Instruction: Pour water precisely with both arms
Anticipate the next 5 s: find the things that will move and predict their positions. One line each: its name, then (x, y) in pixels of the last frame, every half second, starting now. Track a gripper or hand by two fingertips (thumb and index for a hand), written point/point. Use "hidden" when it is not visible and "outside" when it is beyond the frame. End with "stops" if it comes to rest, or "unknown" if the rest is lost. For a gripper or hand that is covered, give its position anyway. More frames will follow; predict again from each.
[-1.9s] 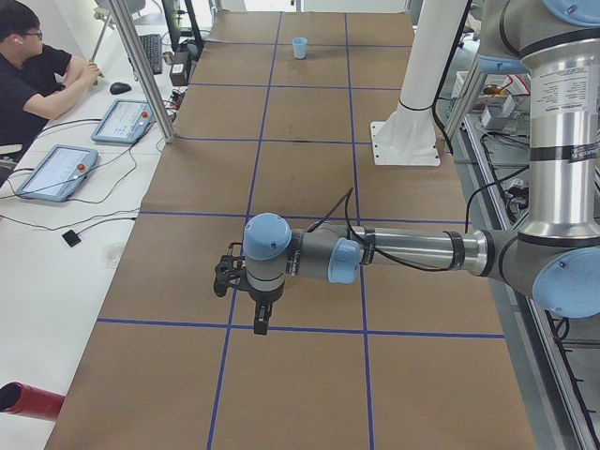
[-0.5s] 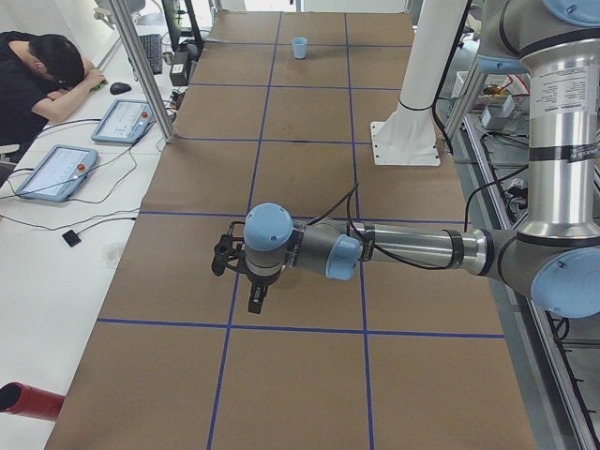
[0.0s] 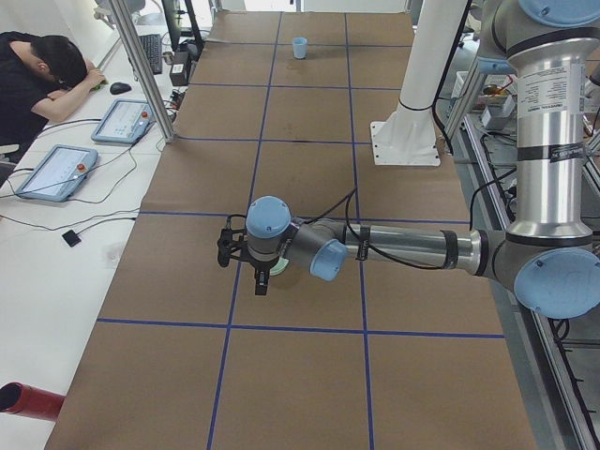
pale green bowl: (270, 262) (270, 262) (270, 262) (270, 262) (270, 262) hidden (236, 174) (247, 155) (261, 128) (270, 132) (274, 138)
human hand on the left: (92, 65)/(97, 69) (92, 65)/(97, 69) (92, 65)/(97, 69) (92, 65)/(97, 69) (92, 65)/(97, 69) (92, 65)/(97, 69) (92, 65)/(97, 69) (79, 75)/(79, 80) (61, 88)/(54, 93) stops
robot's left gripper: (260, 288)/(263, 257) (267, 283)/(266, 255) (267, 280)/(267, 254) (267, 279)/(267, 257) (269, 276)/(269, 261) (270, 262)/(270, 261) (250, 210)/(249, 209) (257, 145)/(256, 144) (269, 134)/(269, 134) (277, 142)/(277, 142) (280, 145)/(279, 142)

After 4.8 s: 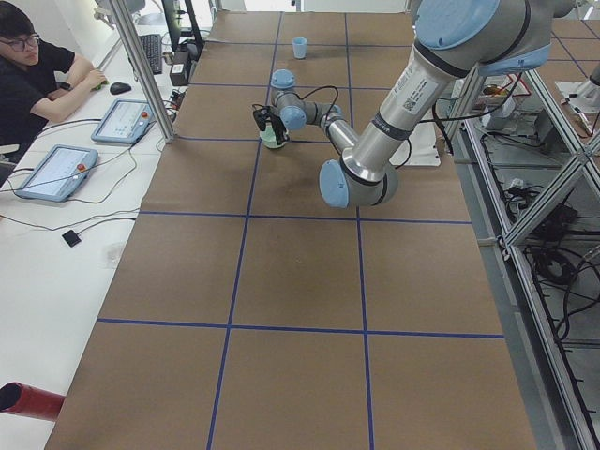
robot's left gripper: (279, 144)/(279, 143) (280, 143)/(275, 133) (273, 137)/(265, 120) stops
robot's right gripper: (293, 6)/(292, 0) (293, 5)/outside (295, 2)/outside (304, 6)/outside (309, 16)/(313, 9) (311, 34)/(314, 25) (311, 41)/(314, 31) (308, 46)/(311, 35) (305, 50)/(308, 39) (303, 52)/(306, 41) (302, 54)/(305, 43)

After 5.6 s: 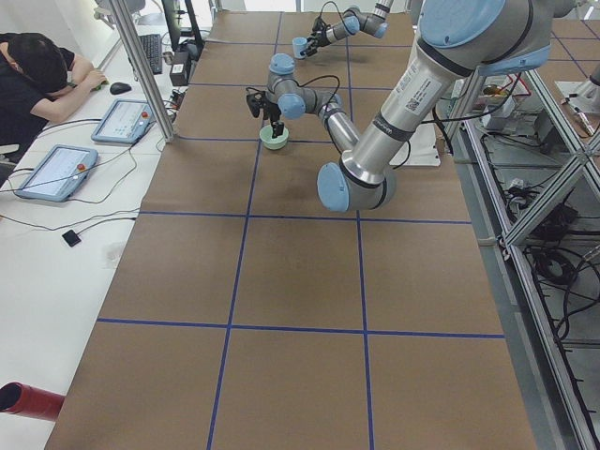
light blue cup: (299, 48) (299, 47) (298, 47) (295, 43) (287, 34) (280, 40) (273, 48) (266, 55) (273, 74) (281, 88) (289, 101)
robot's left gripper: (274, 137)/(266, 121) (274, 138)/(266, 121) (274, 138)/(266, 121) (274, 136)/(266, 120) (275, 134)/(267, 117) (272, 133)/(268, 114) (270, 147)/(268, 128) (266, 157)/(265, 138) (261, 181)/(265, 163) (257, 201)/(264, 183) (257, 205)/(264, 187)
robot's right gripper: (302, 53)/(305, 42) (298, 53)/(302, 42) (295, 52)/(299, 41) (292, 49)/(295, 40) (286, 41)/(288, 32) (275, 44)/(275, 37) (268, 54)/(265, 49) (267, 62)/(262, 58) (277, 82)/(270, 76) (287, 101)/(278, 93) (295, 112)/(285, 104)

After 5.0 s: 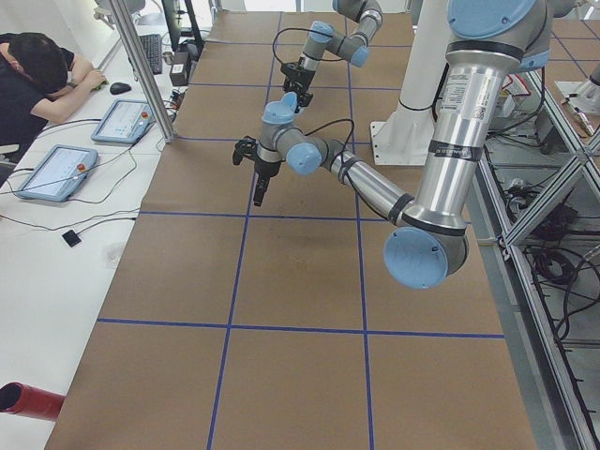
light blue cup: (290, 102) (290, 109) (291, 113) hidden hidden hidden hidden hidden hidden hidden (277, 101)
robot's right gripper: (296, 113)/(286, 104) (304, 117)/(294, 109) (295, 124)/(286, 116) (290, 127)/(281, 119) (290, 124)/(280, 115) (287, 125)/(277, 116) (286, 124)/(276, 115) (289, 124)/(278, 114) (290, 125)/(279, 115) (291, 124)/(280, 114) (285, 114)/(275, 103)

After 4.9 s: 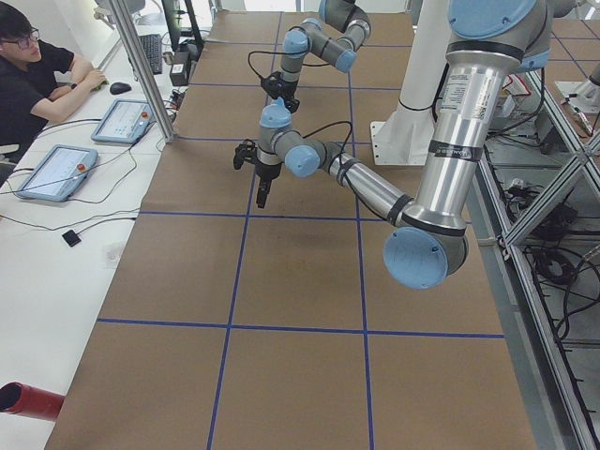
light blue cup: (278, 107) (273, 78) (268, 52) (279, 43) (293, 46) (300, 51) (306, 56) (308, 59) stops
human hand on the left: (58, 89)/(50, 96) (48, 58)/(42, 58) (39, 30)/(35, 25) (40, 35)/(36, 30) outside outside outside outside outside outside outside
robot's right gripper: (287, 116)/(278, 105) (269, 101)/(263, 90) (266, 59)/(266, 50) (272, 45)/(277, 37) (289, 50)/(295, 43) (298, 56)/(303, 48) (302, 60)/(307, 53) (303, 62)/(308, 54) (303, 64)/(310, 53) stops

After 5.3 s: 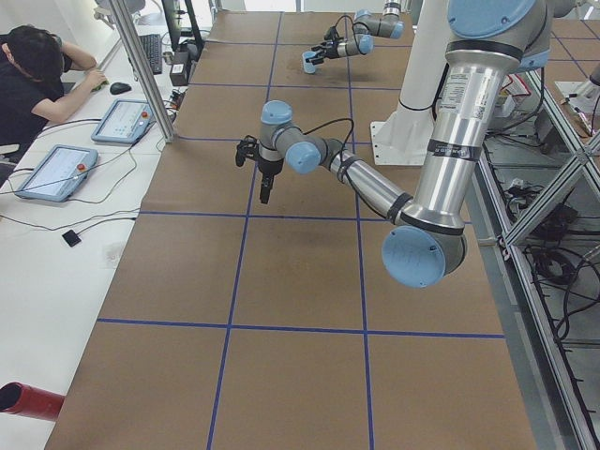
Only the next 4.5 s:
pale green bowl: hidden hidden hidden hidden hidden (274, 138) (274, 138) (273, 137) (269, 132) (265, 127)
robot's left gripper: (264, 202)/(269, 183) (265, 204)/(270, 184) (264, 192)/(268, 173) (266, 160)/(265, 140) (268, 143)/(266, 125) (276, 147)/(273, 131) (280, 151)/(278, 138) (276, 146)/(275, 143) (273, 131)/(273, 131) (268, 137)/(268, 136)
robot's right gripper: (306, 60)/(312, 49) (306, 56)/(312, 46) (299, 43)/(305, 31) (285, 31)/(289, 17) (272, 19)/(274, 5) (274, 9)/outside (279, 6)/outside (281, 5)/outside (284, 5)/outside (295, 4)/outside

